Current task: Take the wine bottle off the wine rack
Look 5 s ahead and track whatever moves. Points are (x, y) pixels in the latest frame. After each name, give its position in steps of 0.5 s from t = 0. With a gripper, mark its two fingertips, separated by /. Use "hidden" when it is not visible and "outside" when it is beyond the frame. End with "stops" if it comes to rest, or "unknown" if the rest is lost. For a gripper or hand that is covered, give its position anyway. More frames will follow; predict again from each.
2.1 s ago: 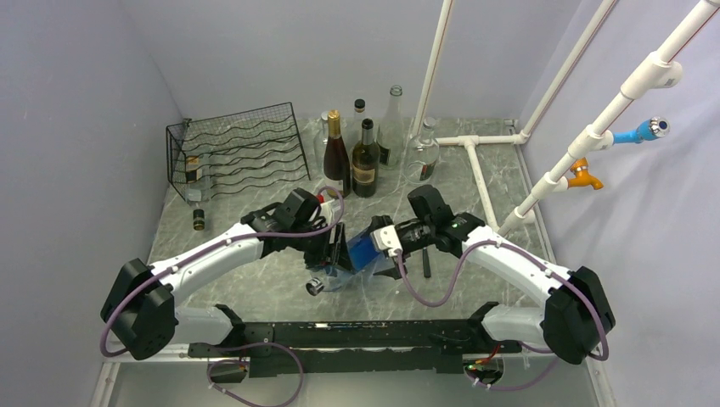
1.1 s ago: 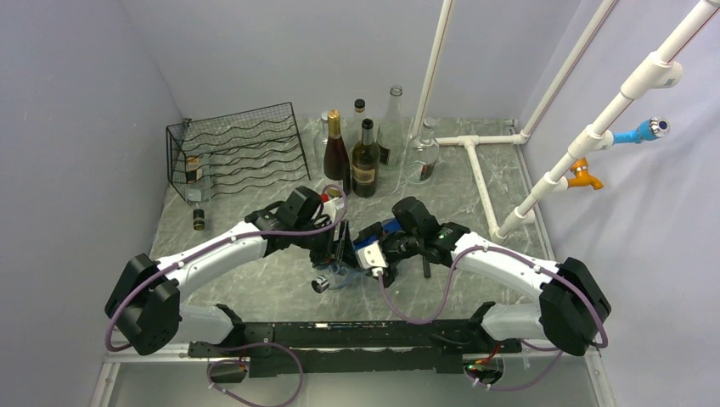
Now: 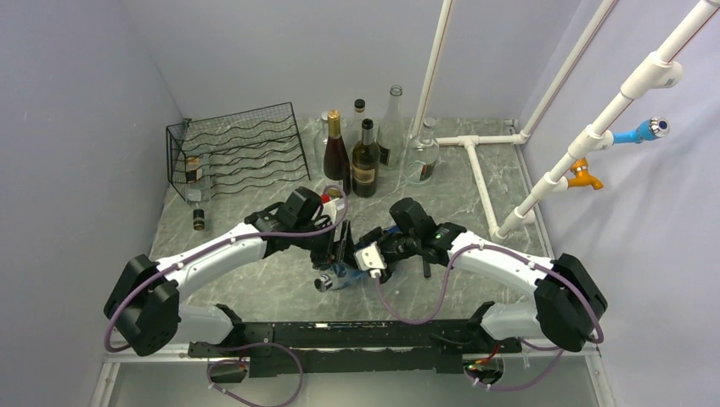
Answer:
blue square glass bottle: (367, 254) (369, 257) (371, 257) (377, 250) (380, 238) (381, 230) (382, 228) (382, 227) (381, 225) (370, 220) (359, 206)
robot's left gripper: (345, 272)/(362, 269) (344, 265)/(363, 264) (334, 241)/(354, 245) (318, 215)/(340, 223) (307, 208)/(329, 215) (336, 215)/(358, 222) (352, 205)/(379, 209) (356, 198)/(381, 196) (360, 196)/(382, 196) (360, 192)/(382, 199) (352, 174)/(374, 183)
robot's right gripper: (364, 270)/(354, 248) (364, 267)/(356, 245) (368, 267)/(360, 245) (373, 265)/(367, 242) (372, 247)/(371, 226) (371, 235)/(373, 216) (370, 234)/(373, 215) (371, 233)/(374, 214) (371, 230)/(375, 211) (372, 233)/(376, 202) (384, 225)/(388, 193)

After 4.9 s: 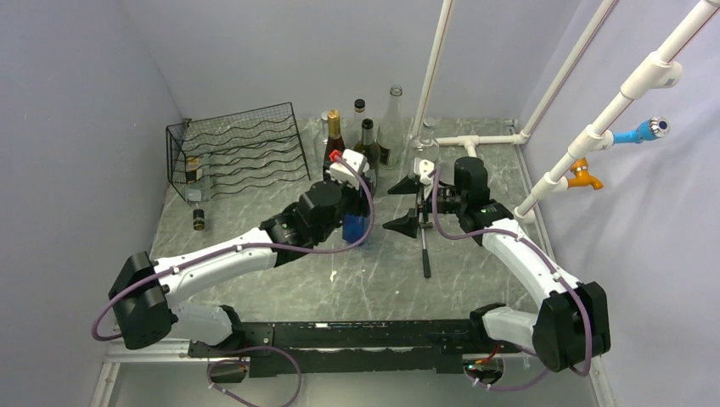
blue square glass bottle: (357, 208) (376, 195) (381, 186) (387, 177) (392, 168) stops
robot's left gripper: (353, 177)/(375, 186) (371, 161)/(391, 172) (386, 150)/(405, 160) (396, 139)/(415, 148) (394, 138)/(413, 147) (394, 126)/(419, 137) (388, 107)/(420, 121) (358, 110)/(389, 130) (305, 149)/(338, 170) (252, 165)/(290, 178) (212, 178)/(250, 181)
robot's right gripper: (383, 225)/(388, 192) (393, 214)/(402, 184) (401, 206)/(413, 178) (402, 205)/(416, 177) (402, 204)/(416, 177) (402, 204)/(416, 177) (402, 204)/(416, 176) (402, 206)/(414, 177) (402, 211)/(411, 181) stops

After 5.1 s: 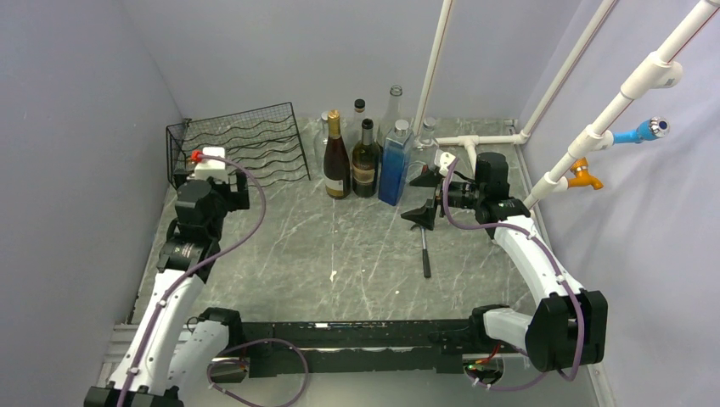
clear bottle with black and gold label: (197, 183) (197, 183) (197, 183) (197, 183) (197, 184) (197, 185) (197, 187) (199, 193) (203, 200) (206, 204) (210, 210)
robot's left gripper: (201, 183)/(239, 182) (179, 202)/(213, 195) (183, 210)/(213, 206) (188, 206)/(210, 204) (193, 210)/(206, 208) (194, 214)/(207, 213) (196, 216)/(205, 215) (198, 223)/(207, 221) (205, 227)/(214, 226) (206, 230)/(215, 228) (210, 235)/(219, 232)

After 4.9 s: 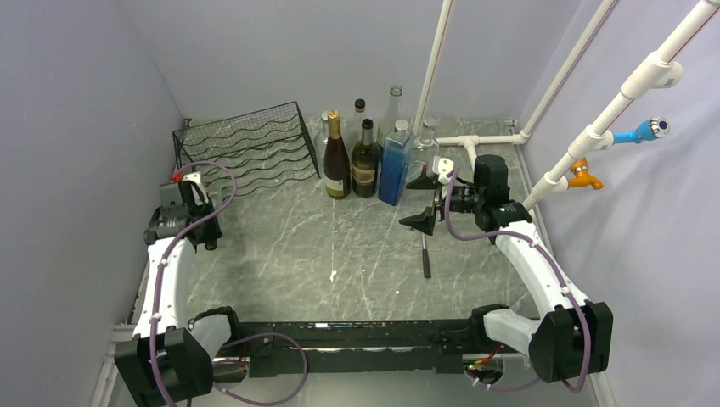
clear bottle with black and gold label: (209, 209) (214, 213) (221, 216) (237, 220) (253, 224) (281, 230) (309, 236) (315, 236) (321, 236) (326, 236) (332, 237)
robot's left gripper: (209, 234)/(218, 232) (214, 239)/(223, 235) (219, 241)/(227, 237) (231, 244)/(239, 239) (246, 247)/(253, 243) (267, 257)/(275, 255) (286, 259)/(293, 257) (297, 257)/(304, 254) (299, 254)/(305, 251) (301, 251)/(308, 248) (292, 248)/(311, 238)
robot's right gripper: (399, 220)/(406, 187) (399, 220)/(406, 187) (399, 220)/(405, 187) (397, 222)/(402, 188) (391, 237)/(391, 201) (383, 261)/(372, 224) (352, 262)/(336, 226) (327, 258)/(315, 223) (317, 261)/(309, 226) (314, 255)/(311, 226) (312, 255)/(309, 227)

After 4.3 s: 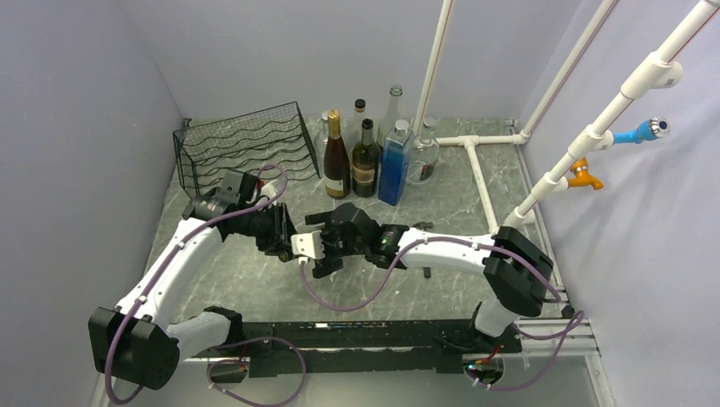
clear bottle with black and gold label: (324, 236) (330, 237) (336, 237) (347, 233) (359, 226) (369, 215) (376, 208) stops
robot's left gripper: (300, 253)/(307, 250) (298, 249)/(309, 243) (284, 235)/(307, 225) (274, 213)/(298, 208) (276, 209)/(298, 213) (278, 209)/(301, 217) (278, 212)/(301, 221) (277, 213)/(300, 222) (277, 216)/(300, 225) (276, 218)/(300, 227) (266, 208)/(293, 219)
robot's right gripper: (315, 258)/(310, 223) (312, 254)/(310, 227) (315, 256)/(312, 228) (326, 249)/(325, 222) (348, 235)/(350, 211) (360, 215)/(366, 193) (367, 208)/(376, 187) (367, 208)/(376, 187) (366, 212)/(374, 187) (375, 209)/(384, 179) (389, 226)/(393, 192)

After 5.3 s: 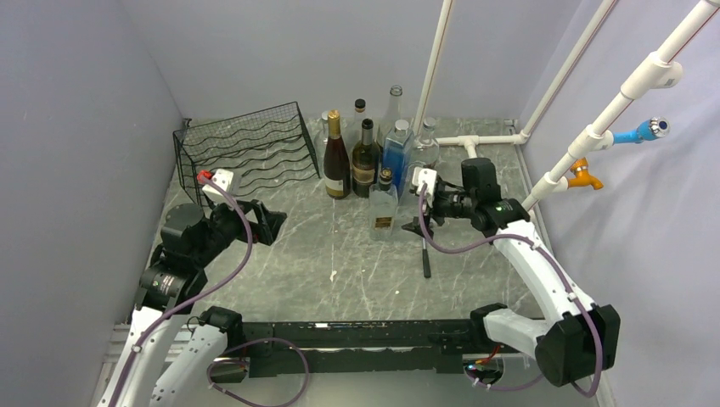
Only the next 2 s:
robot's left gripper: (255, 204)/(285, 213) (249, 206)/(281, 215) (231, 198)/(266, 206) stops
robot's right gripper: (402, 226)/(410, 192) (419, 221)/(432, 189) (444, 197)/(472, 173) (453, 192)/(486, 177) (459, 193)/(494, 181)

